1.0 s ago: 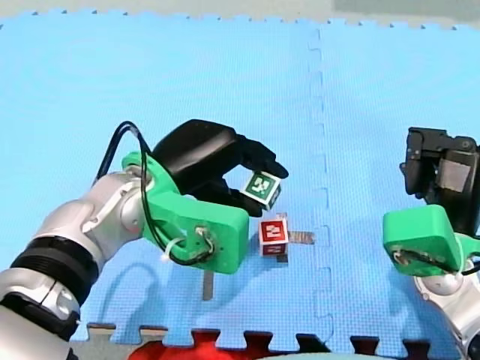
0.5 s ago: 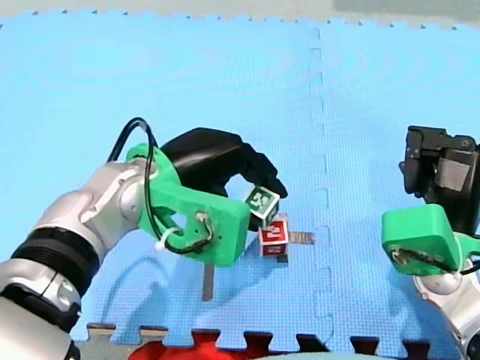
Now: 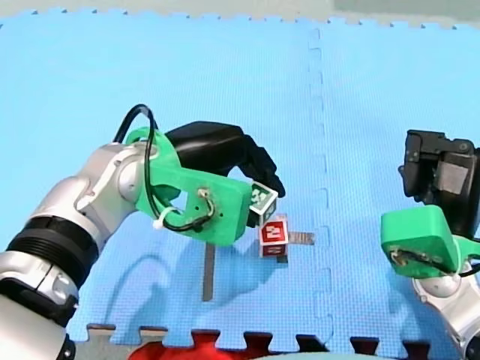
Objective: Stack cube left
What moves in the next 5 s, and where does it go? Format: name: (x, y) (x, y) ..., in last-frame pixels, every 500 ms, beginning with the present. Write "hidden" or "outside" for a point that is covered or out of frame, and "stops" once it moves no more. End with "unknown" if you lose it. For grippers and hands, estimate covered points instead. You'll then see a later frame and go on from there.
green cube with white markers: (259, 202) (259, 197) (267, 201) (272, 201) (274, 206) (274, 213) (270, 218) stops
robot's left hand: (232, 211) (230, 203) (238, 210) (248, 212) (249, 216) (248, 222) (244, 228) (244, 228) (246, 235) (252, 236) (252, 230)
robot's right hand: (391, 156) (389, 155) (389, 153) (390, 148) (392, 147) (391, 145) (391, 145) (389, 146) (388, 147) (386, 145) (385, 144)

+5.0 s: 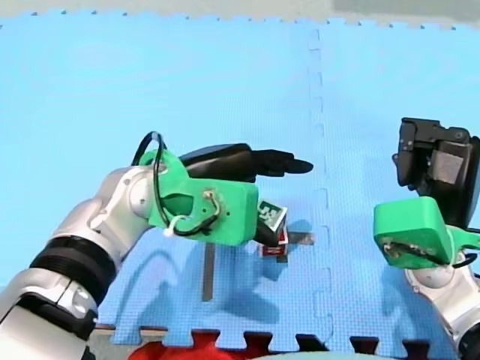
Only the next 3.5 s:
robot's left hand: (253, 232) (232, 195) (176, 163) (204, 126) (171, 128) (168, 126) (169, 109) (164, 100)
robot's right hand: (385, 144) (385, 149) (393, 156) (391, 159) (409, 157) (421, 157) (420, 156) (416, 157)

